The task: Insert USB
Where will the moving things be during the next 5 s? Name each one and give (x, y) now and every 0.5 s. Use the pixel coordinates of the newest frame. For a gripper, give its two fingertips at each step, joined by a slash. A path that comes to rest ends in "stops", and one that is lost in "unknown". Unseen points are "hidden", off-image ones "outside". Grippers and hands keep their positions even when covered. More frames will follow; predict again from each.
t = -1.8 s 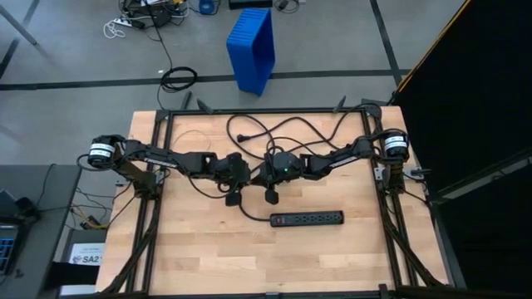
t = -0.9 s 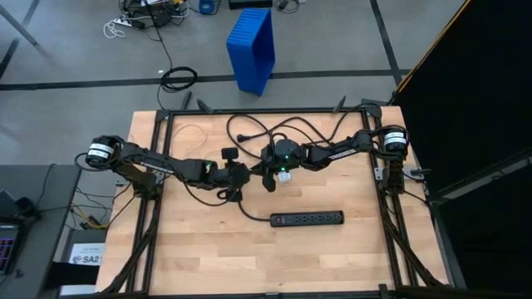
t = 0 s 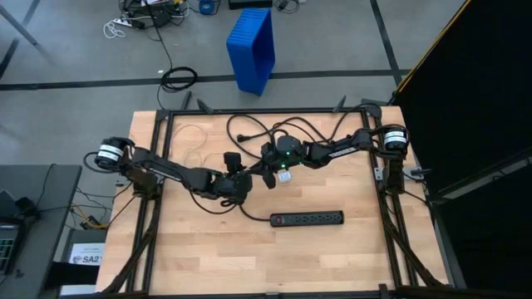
robot's left gripper: (247, 167)/(248, 175) (247, 165)/(248, 172) (247, 169)/(247, 169) (245, 172)/(245, 172) (252, 185)/(252, 185) (256, 185)/(256, 185) stops
robot's right gripper: (248, 171)/(248, 171) (249, 171)/(249, 171) (249, 171)/(249, 171) (253, 172)/(253, 170) (279, 180)/(278, 171) (284, 184)/(283, 172) (282, 185)/(281, 175) (281, 180)/(281, 176) (271, 184)/(270, 180) stops

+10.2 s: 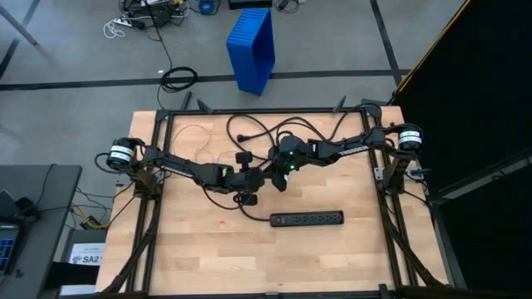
robot's left gripper: (260, 174)/(260, 174) (259, 174)/(259, 175) (250, 165)/(252, 170) (255, 174)/(257, 179) (258, 166)/(259, 170) (252, 174)/(253, 178) (255, 169)/(257, 173) stops
robot's right gripper: (261, 176)/(262, 174) (261, 175)/(261, 175) (261, 166)/(261, 166) (261, 162)/(261, 162) (260, 168)/(260, 168) (260, 166)/(260, 166) (259, 164)/(259, 164) (258, 169)/(258, 169) (258, 172)/(258, 172) stops

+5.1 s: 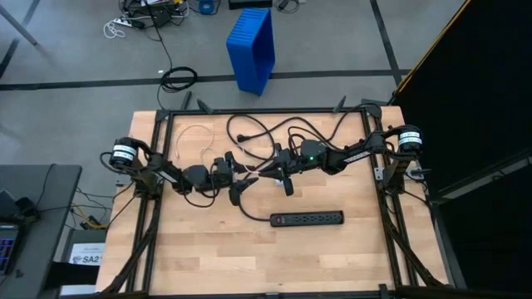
white USB charger block: (282, 179) (282, 179) (282, 179) (282, 179) (282, 179) (282, 178) (279, 175) (271, 162) (267, 164) (267, 160) (267, 157)
robot's left gripper: (256, 168)/(258, 177) (257, 171)/(257, 173) (261, 174)/(261, 174) (249, 173)/(249, 173) (253, 175)/(253, 175) (253, 175)/(253, 175) (251, 170)/(251, 170) (253, 161)/(253, 161) (253, 157)/(253, 157) (253, 151)/(253, 151) (260, 151)/(260, 151)
robot's right gripper: (259, 174)/(259, 174) (259, 174)/(259, 174) (259, 176)/(259, 176) (270, 173)/(270, 168) (281, 185)/(280, 174) (280, 185)/(280, 174) (280, 182)/(280, 178) (265, 162)/(266, 158) (265, 165)/(267, 160) (267, 159)/(269, 155) (267, 158)/(269, 154)

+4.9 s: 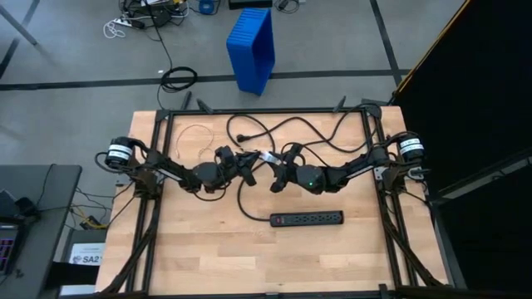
white USB charger block: (267, 157) (268, 155) (268, 154) (268, 154) (269, 154) (269, 154) (269, 154) (269, 153) (269, 152) (262, 156) (258, 164)
robot's left gripper: (259, 151)/(259, 151) (261, 151)/(261, 151) (261, 151)/(261, 151) (263, 155)/(263, 155) (264, 156)/(264, 156) (265, 156)/(265, 156) (264, 154)/(264, 154) (265, 156)/(265, 156) (254, 156)/(257, 162) (253, 161)/(257, 169) (254, 164)/(257, 173)
robot's right gripper: (267, 158)/(269, 154) (267, 157)/(269, 153) (266, 155)/(268, 151) (266, 156)/(268, 151) (266, 156)/(268, 152) (266, 157)/(268, 153) (265, 153)/(268, 149) (265, 154)/(268, 149) (267, 154)/(270, 150) (259, 157)/(261, 153) (255, 167)/(255, 163)

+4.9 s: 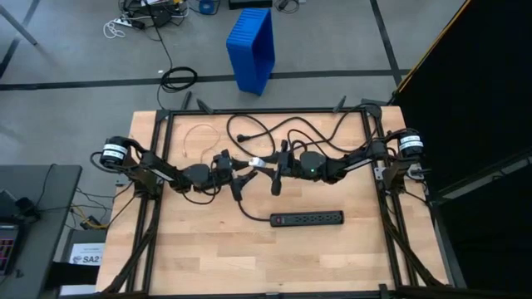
white USB charger block: (258, 163) (257, 168) (257, 172) (257, 174) (258, 174) (259, 173) (259, 173) (259, 174) stops
thin white USB cable: (211, 146) (211, 145) (213, 145) (214, 145) (214, 145) (213, 144) (212, 143) (215, 143) (221, 145) stops
robot's left gripper: (254, 163)/(257, 172) (254, 163)/(258, 174) (256, 167)/(258, 179) (257, 171)/(258, 179) (257, 172)/(258, 180) (255, 171)/(257, 182) (255, 169)/(257, 181) (255, 169)/(257, 181) (261, 169)/(262, 181) stops
robot's right gripper: (255, 165)/(256, 161) (255, 172)/(255, 168) (255, 177)/(255, 172) (256, 177)/(255, 172) (257, 178)/(257, 173) (258, 176)/(257, 172) (257, 176)/(257, 172) (257, 182)/(256, 178) stops

